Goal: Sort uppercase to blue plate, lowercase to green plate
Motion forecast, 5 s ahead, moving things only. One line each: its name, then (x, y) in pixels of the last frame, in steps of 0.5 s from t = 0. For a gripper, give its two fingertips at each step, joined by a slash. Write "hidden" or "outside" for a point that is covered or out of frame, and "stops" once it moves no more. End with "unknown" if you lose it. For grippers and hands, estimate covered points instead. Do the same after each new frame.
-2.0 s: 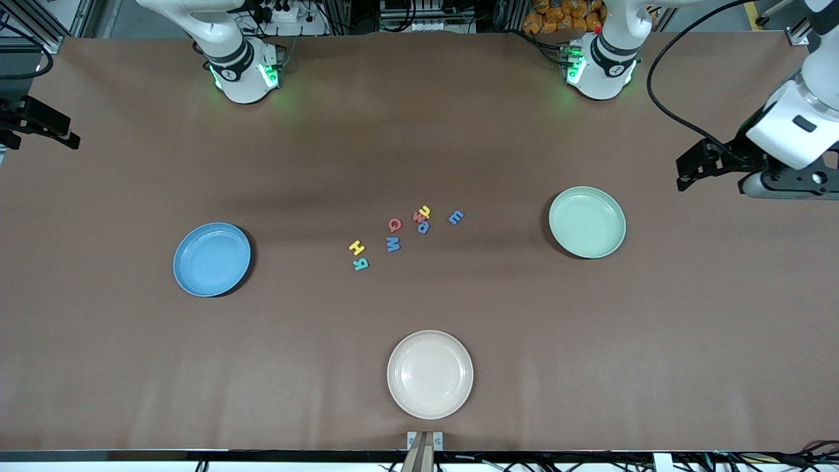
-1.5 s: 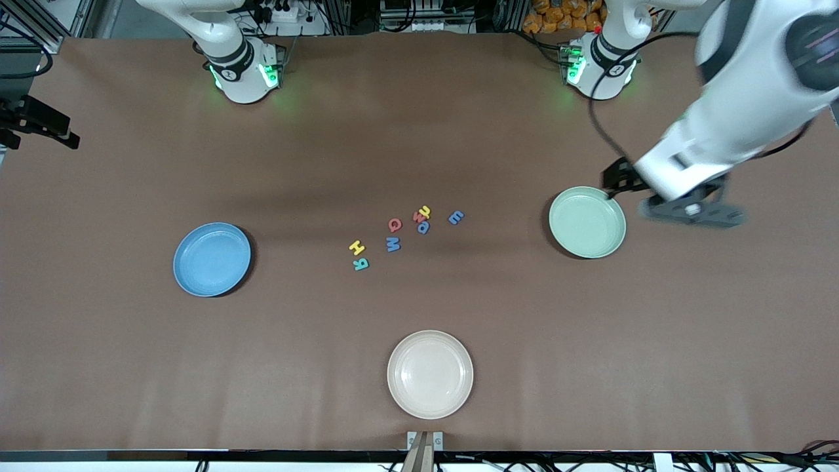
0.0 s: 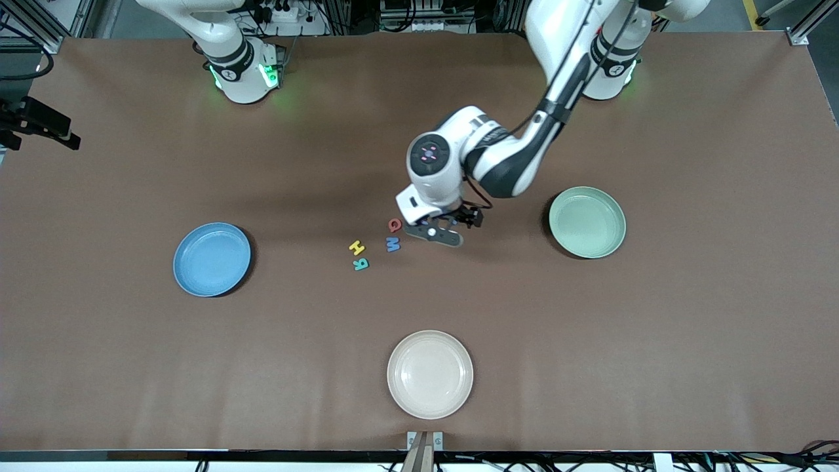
robot's left gripper: (435, 216)/(469, 225) (437, 222)/(470, 231) (438, 223)/(470, 231) (444, 208)/(476, 216) (441, 207)/(473, 215) (444, 212)/(473, 219) (450, 215)/(463, 218) (451, 216)/(462, 218) (451, 216)/(462, 219) (459, 215)/(468, 217) (483, 215)/(493, 218)
robot's right gripper: (24, 146)/(78, 145) (25, 147)/(79, 146) (26, 148)/(80, 147) (26, 148)/(80, 148) (26, 149)/(79, 149) (26, 149)/(79, 149) (26, 149)/(79, 149) (26, 150)/(79, 149) (25, 151)/(79, 150) (37, 167)/(91, 164) (92, 210)/(143, 205)

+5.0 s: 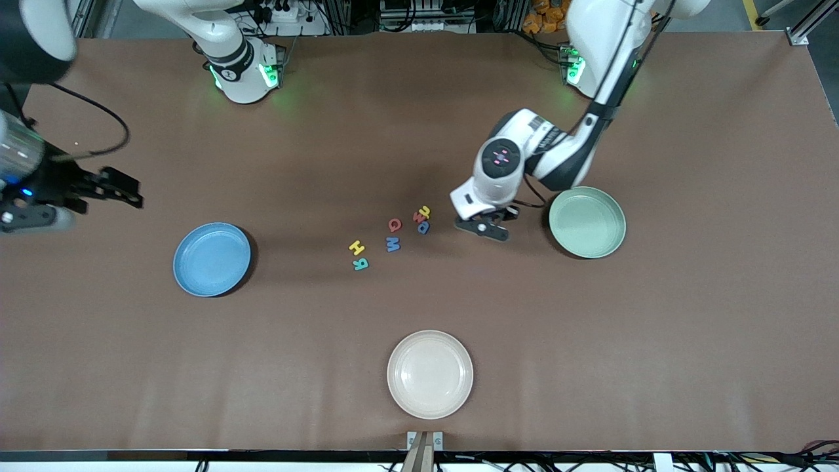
robot's left gripper: (481, 215)/(490, 218) (522, 229)/(531, 232) (558, 228)/(567, 232) (570, 217)/(579, 222) (563, 205)/(589, 219) (542, 204)/(574, 219) (489, 217)/(524, 225) (457, 232)/(491, 235) (430, 235)/(464, 234) (414, 236)/(448, 234) (416, 243)/(450, 244)
robot's right gripper: (89, 208)/(139, 203) (200, 243)/(247, 234) (276, 271)/(317, 262) (320, 282)/(357, 275) (336, 277)/(370, 269) (337, 271)/(371, 261) (343, 268)/(376, 259) (345, 270)/(377, 261) (352, 269)/(373, 263) (356, 269)/(369, 265) (330, 287)/(344, 284)

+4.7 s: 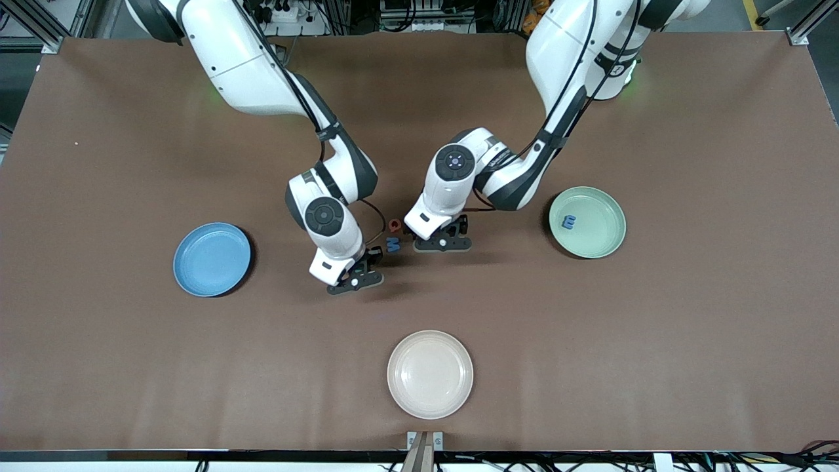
robot's right gripper: (354, 271)/(367, 268) (311, 289)/(325, 287) (252, 284)/(267, 283) (192, 274)/(206, 273) (191, 269)/(218, 267) (195, 271)/(230, 271) (221, 268)/(256, 272) (256, 260)/(289, 271) (268, 257)/(300, 271) (282, 254)/(311, 269) (276, 255)/(304, 273)

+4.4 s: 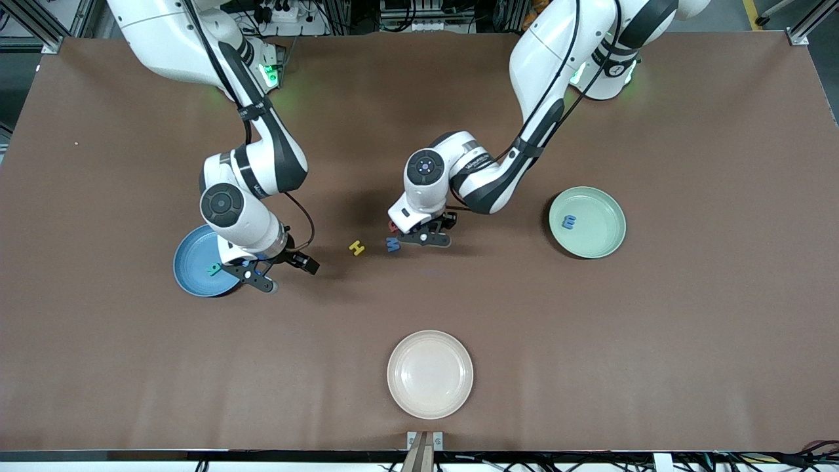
robot's left gripper: (418, 227)/(437, 229) (418, 225)/(435, 227) (421, 226)/(432, 227) (422, 226)/(431, 227) (429, 227)/(438, 227) (454, 241)/(464, 243) (495, 245)/(505, 248) (543, 235)/(553, 240) (569, 229)/(578, 234) (578, 228)/(586, 233) (592, 228)/(601, 234)
robot's right gripper: (281, 254)/(311, 269) (277, 255)/(305, 273) (269, 261)/(297, 280) (269, 263)/(297, 282) (284, 258)/(310, 279) (315, 254)/(340, 277) (320, 241)/(345, 263) (335, 239)/(359, 261) (341, 243)/(363, 265) stops

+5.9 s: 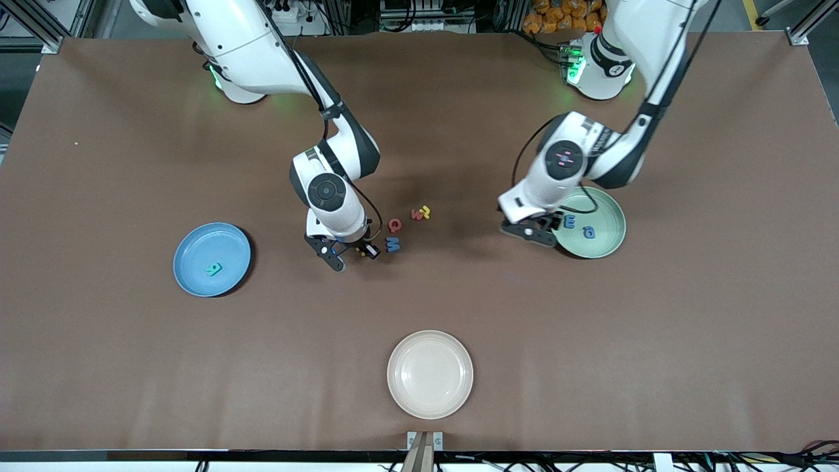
robot's left gripper: (506, 218)/(539, 228) (462, 224)/(496, 232) (429, 229)/(462, 236) (403, 218)/(436, 225) (403, 209)/(435, 216) (407, 209)/(438, 215) (409, 204)/(440, 211) (405, 206)/(436, 214) (410, 210)/(435, 217) stops
robot's right gripper: (360, 244)/(368, 252) (315, 260)/(324, 267) (242, 264)/(253, 270) (210, 253)/(221, 256) (206, 245)/(228, 252) (198, 245)/(229, 254) (204, 246)/(234, 256) (202, 256)/(234, 264) stops

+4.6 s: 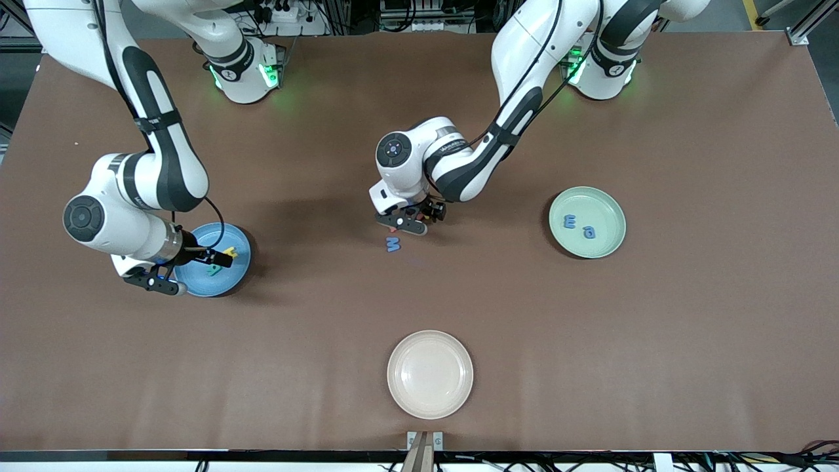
robot's left gripper: (409, 212)/(434, 219) (409, 213)/(433, 219) (408, 208)/(430, 214) (408, 209)/(427, 214) (407, 212)/(426, 217) (409, 212)/(424, 216) (409, 212)/(424, 216) (408, 213)/(425, 218) (410, 215)/(426, 223) (406, 211)/(421, 218) (402, 207)/(416, 217)

